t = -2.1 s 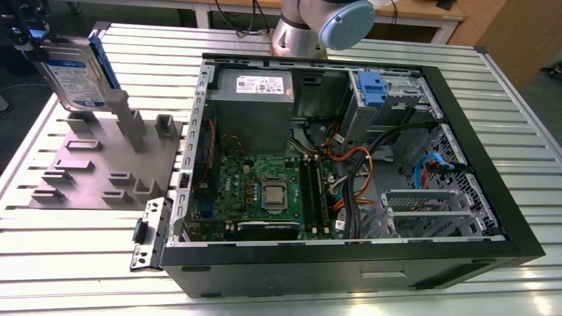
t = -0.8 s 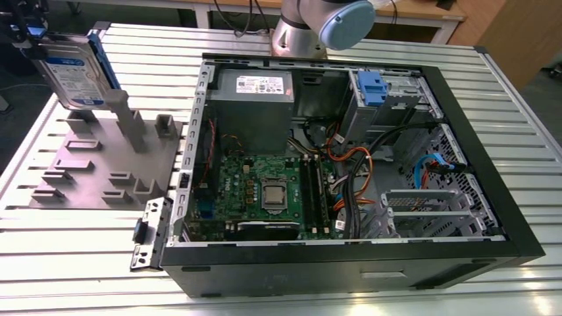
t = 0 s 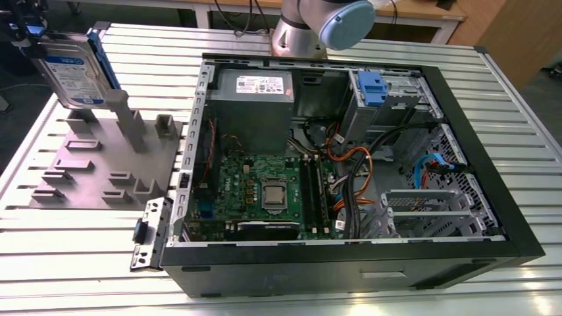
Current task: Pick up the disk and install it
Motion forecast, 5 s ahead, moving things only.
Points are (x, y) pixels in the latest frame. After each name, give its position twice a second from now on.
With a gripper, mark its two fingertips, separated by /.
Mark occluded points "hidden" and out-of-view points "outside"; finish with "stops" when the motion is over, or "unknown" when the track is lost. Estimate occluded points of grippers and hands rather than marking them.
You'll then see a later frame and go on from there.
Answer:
hard disk in blue caddy: (76, 71) (75, 70) (75, 69) (74, 68) (73, 67) (72, 65) (71, 64) (70, 62) (70, 61) stops
gripper: (48, 44)/(40, 54) (47, 43)/(39, 53) (47, 42)/(38, 52) (46, 41)/(38, 51) (46, 39)/(37, 50) (45, 38)/(36, 48) (44, 36)/(35, 46) (42, 34)/(33, 44) (41, 32)/(32, 42) stops

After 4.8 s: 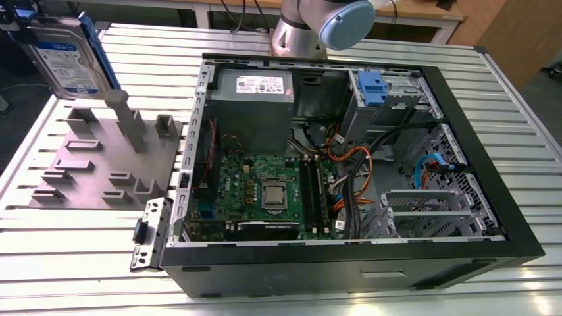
hard disk in blue caddy: (69, 58) (68, 57) (67, 55) (65, 53) (64, 50) (62, 48) (61, 46) (59, 43) (58, 41) (57, 38) (56, 36)
gripper: (39, 29)/(30, 40) (39, 28)/(29, 38) (38, 26)/(28, 37) (37, 24)/(27, 34) (35, 21)/(25, 32) (33, 18)/(23, 28) (30, 14)/(20, 24) (28, 10)/(18, 20) (26, 6)/(15, 16) stops

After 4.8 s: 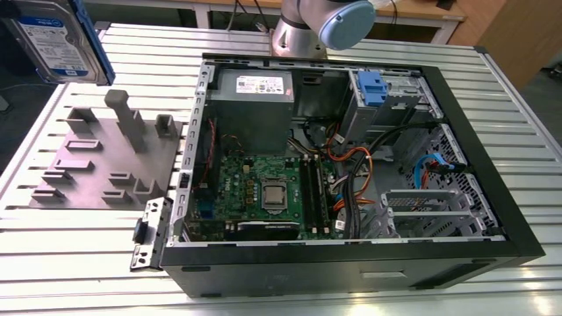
hard disk in blue caddy: (56, 37) (55, 36) (54, 34) (53, 33) (52, 31) (51, 30) (51, 28) stops
gripper: (25, 4)/(14, 14) (24, 4)/(14, 13) (23, 1)/(12, 11) outside/(10, 8) outside/(9, 6) outside/(8, 5) outside/(7, 3) outside/(6, 1) stops

